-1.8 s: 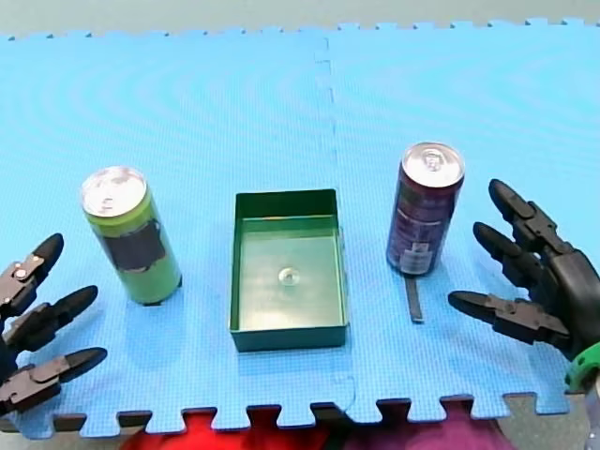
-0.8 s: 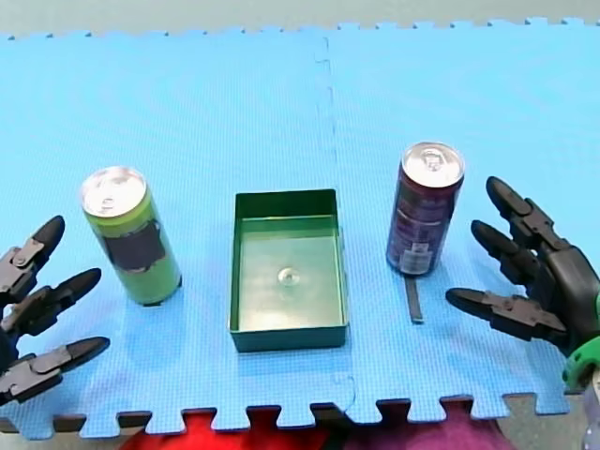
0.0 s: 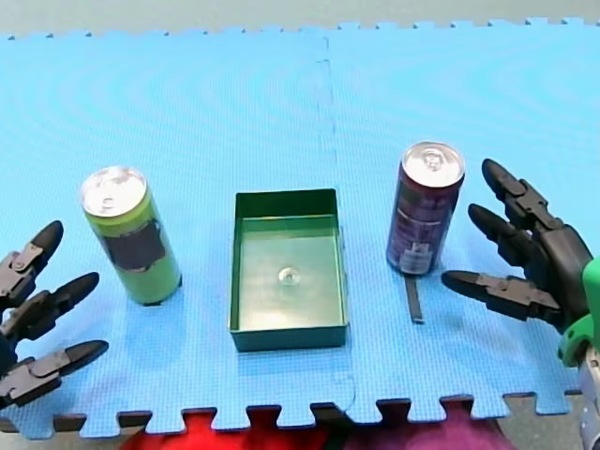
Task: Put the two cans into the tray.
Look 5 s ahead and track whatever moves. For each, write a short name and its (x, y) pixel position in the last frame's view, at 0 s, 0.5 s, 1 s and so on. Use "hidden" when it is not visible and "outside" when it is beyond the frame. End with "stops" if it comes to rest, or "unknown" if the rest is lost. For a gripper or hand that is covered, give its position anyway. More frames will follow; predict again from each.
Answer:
robot's left hand: (95, 308) (93, 308) (93, 308) (93, 309) (93, 308) (91, 307) (87, 306) (83, 307) (81, 308) stops
robot's right hand: (460, 241) (456, 231) (443, 222) (431, 221) (424, 220) (415, 214) (415, 209) (417, 210) (415, 204) (413, 203) (405, 206)

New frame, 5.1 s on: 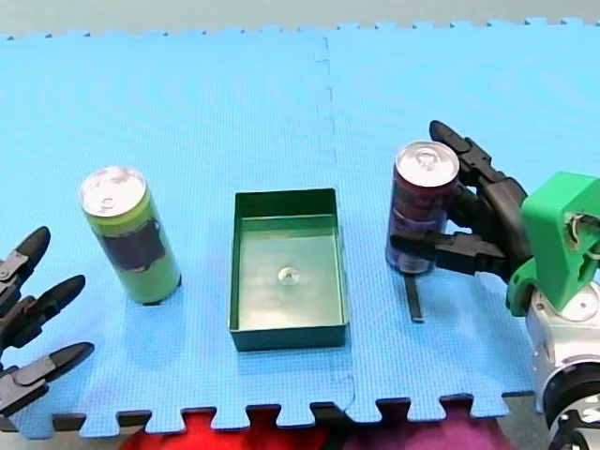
purple can: (421, 207) (422, 208) (422, 208) (424, 208) (424, 208) (423, 207) (422, 208) (417, 209) (426, 204) (427, 185) (426, 165)
robot's right hand: (405, 207) (404, 210) (403, 210) (405, 210) (405, 209) (403, 207) (398, 200) (391, 208) (393, 209) (398, 206) (387, 164)

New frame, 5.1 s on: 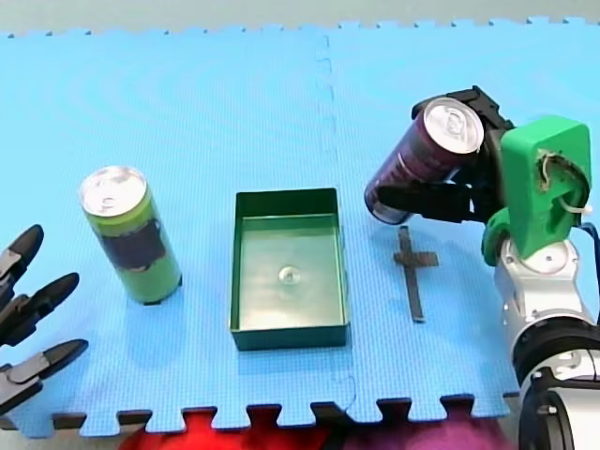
purple can: (425, 160) (432, 154) (434, 133) (422, 113) (393, 116) (359, 129) (327, 135) (301, 148) (300, 160) (307, 168) (314, 177)
robot's left hand: (74, 308) (78, 307) (86, 305) (86, 307) (86, 307) (90, 307) (90, 307) (91, 306) (90, 305) stops
robot's right hand: (389, 165) (396, 162) (397, 134) (385, 123) (350, 129) (315, 148) (289, 149) (265, 166) (266, 177) (278, 187) (288, 196)

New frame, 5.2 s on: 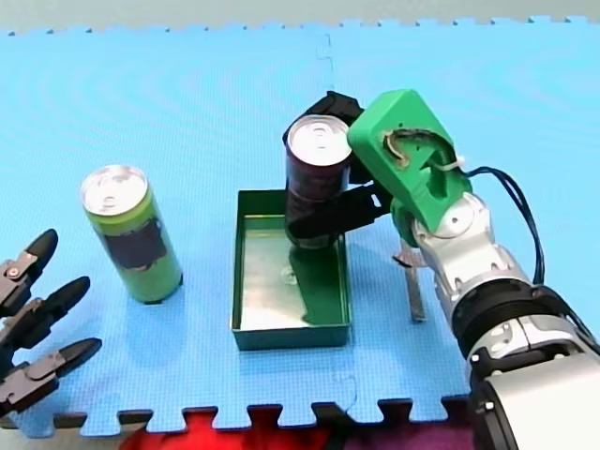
purple can: (317, 181) (318, 186) (320, 191) (317, 194) (310, 199) (305, 205) (302, 206) (303, 207) (300, 207) (294, 208) (292, 208)
robot's left hand: (86, 307) (86, 310) (88, 312) (91, 314) (92, 314) (94, 314) (93, 316) (91, 318) (87, 316) (84, 310) (82, 308)
robot's right hand: (290, 198) (292, 203) (294, 207) (290, 210) (284, 216) (282, 221) (281, 222) (280, 224) (279, 225) (285, 218) (285, 219)

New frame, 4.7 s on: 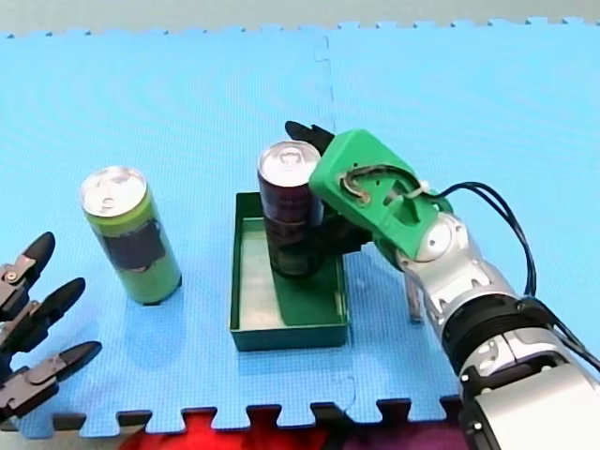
robot's left hand: (83, 308) (82, 308) (80, 309) (79, 311) (77, 311) (79, 314) (75, 315) (71, 312) (66, 306) (59, 285) (58, 265)
robot's right hand: (286, 218) (286, 219) (290, 216) (316, 210) (315, 212) (356, 198) (391, 190) (383, 225) (391, 231) (412, 214) (424, 217)

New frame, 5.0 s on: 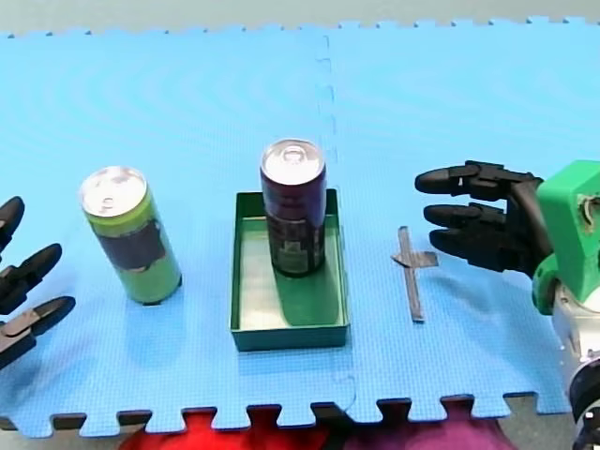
robot's left hand: (58, 265) (81, 248) (92, 247) (104, 255) (100, 259) (97, 259) (90, 258) (91, 256) (91, 256) (91, 252) (94, 256)

